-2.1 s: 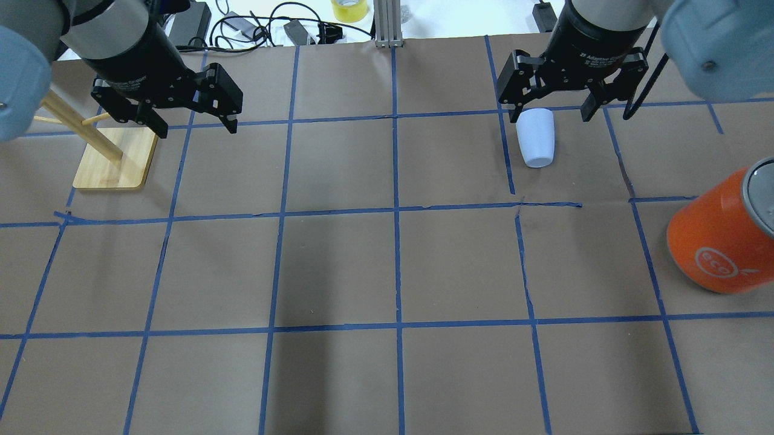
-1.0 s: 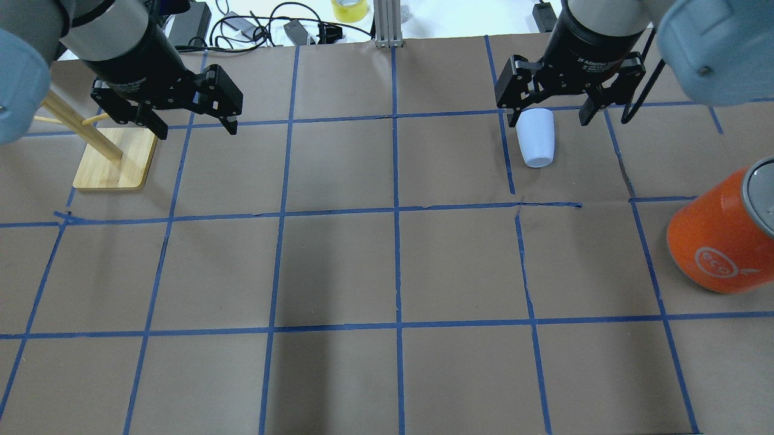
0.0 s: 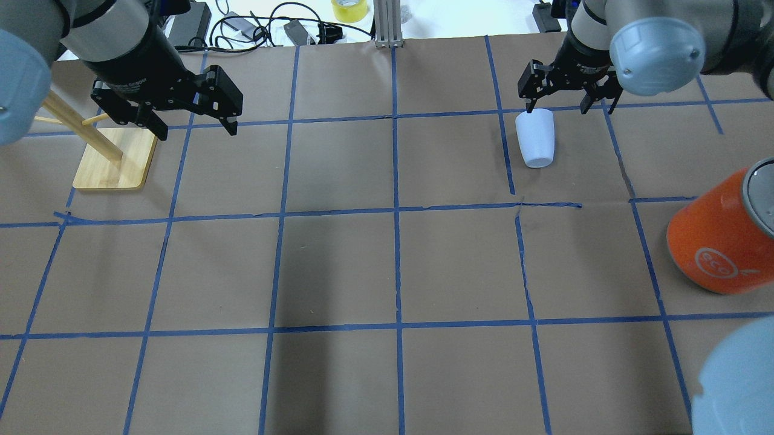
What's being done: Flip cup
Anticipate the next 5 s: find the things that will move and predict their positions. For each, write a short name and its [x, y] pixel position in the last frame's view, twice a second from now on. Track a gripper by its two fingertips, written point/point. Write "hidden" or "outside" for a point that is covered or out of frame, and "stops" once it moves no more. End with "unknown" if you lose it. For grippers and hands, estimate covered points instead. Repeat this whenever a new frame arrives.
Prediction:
pale blue cup: [536, 138] [536, 138] [534, 137] [514, 134] [494, 130] [413, 151] [367, 169] [366, 181] stops
robot's right gripper: [532, 106]/[582, 107] [526, 117]/[568, 119] [517, 132]/[556, 134] [517, 133]/[549, 134] [463, 124]/[496, 119] [377, 157]/[402, 133] [362, 190]/[363, 156] [369, 203]/[364, 170] [371, 198]/[366, 158] [417, 173]/[415, 126] [522, 154]/[543, 106]

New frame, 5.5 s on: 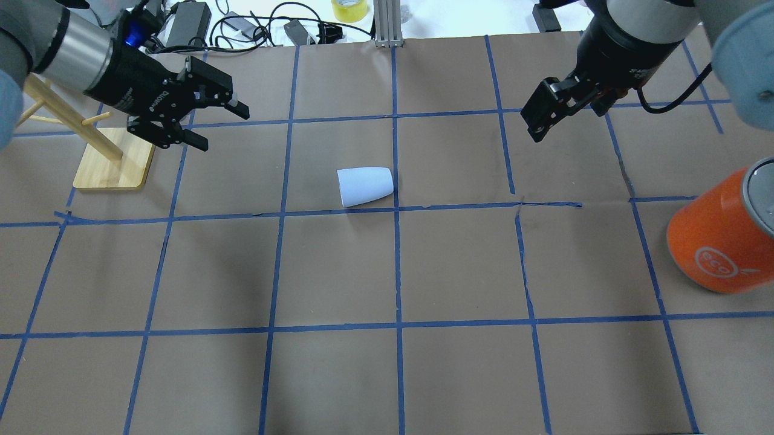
pale blue cup: [365, 186] [365, 186] [365, 186] [365, 186] [365, 186] [365, 186] [367, 168] [369, 144] [336, 131] [272, 126] [232, 127]
robot's left gripper: [208, 145]/[247, 116] [272, 165]/[293, 132] [309, 181]/[327, 150] [332, 186]/[351, 161] [340, 183]/[358, 161] [346, 180]/[362, 158] [356, 173]/[362, 165] [365, 134]/[366, 131] [340, 109]/[342, 107] [278, 112]/[281, 111] [244, 118]/[246, 118]
robot's right gripper: [536, 134]/[594, 111] [540, 122]/[611, 122] [537, 123]/[608, 124] [538, 117]/[609, 118] [539, 118]/[610, 118] [538, 121]/[609, 121] stops

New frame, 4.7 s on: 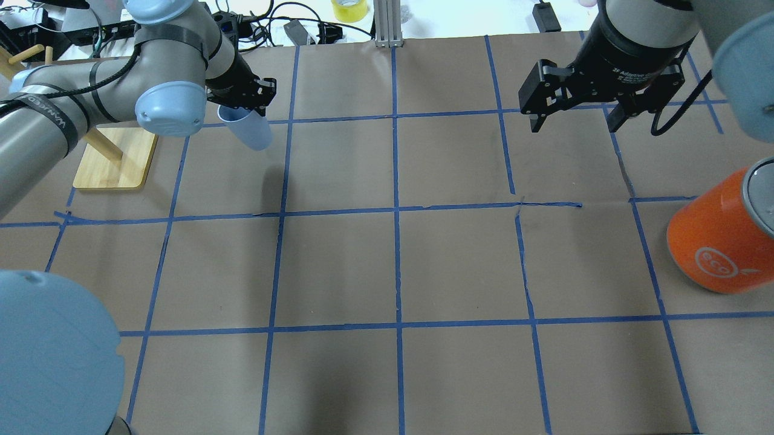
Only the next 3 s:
pale blue cup: [246, 126] [227, 128] [228, 137] stops
robot's left gripper: [261, 112]/[263, 111] [240, 118]/[243, 119] [243, 133]/[245, 133] [235, 126]/[248, 129] [200, 109]/[245, 117] [155, 100]/[214, 105] [131, 110]/[197, 114]

